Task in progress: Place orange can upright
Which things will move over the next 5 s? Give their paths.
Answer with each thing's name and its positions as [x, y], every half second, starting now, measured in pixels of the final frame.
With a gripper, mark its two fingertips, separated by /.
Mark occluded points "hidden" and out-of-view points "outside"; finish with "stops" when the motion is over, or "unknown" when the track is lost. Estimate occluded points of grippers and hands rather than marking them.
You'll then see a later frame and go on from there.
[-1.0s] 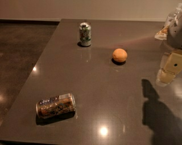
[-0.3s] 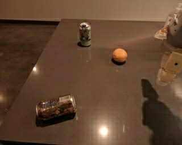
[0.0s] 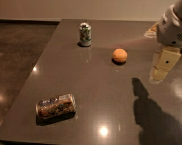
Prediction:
robot gripper: [154, 82]/[146, 35] [136, 90]/[122, 41] [121, 101]/[102, 50] [108, 114]/[89, 60] [95, 122]/[78, 67] [82, 127]/[69, 73] [71, 132]/[59, 79] [61, 136]/[51, 83] [55, 138]/[46, 86] [52, 133]/[46, 89] [52, 118]/[49, 97]

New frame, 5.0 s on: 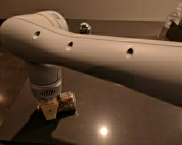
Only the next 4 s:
orange can: [57, 104] [61, 95] [68, 82] [74, 72] [77, 67] [79, 67] [80, 70] [82, 73] [83, 77]
robot gripper: [52, 118]/[49, 97] [55, 109]/[53, 89] [61, 92]/[60, 72] [65, 80]/[66, 59] [67, 72]/[70, 54] [69, 71]/[73, 55] [71, 74]/[76, 58] [73, 76]/[78, 61] [75, 79]/[80, 65]

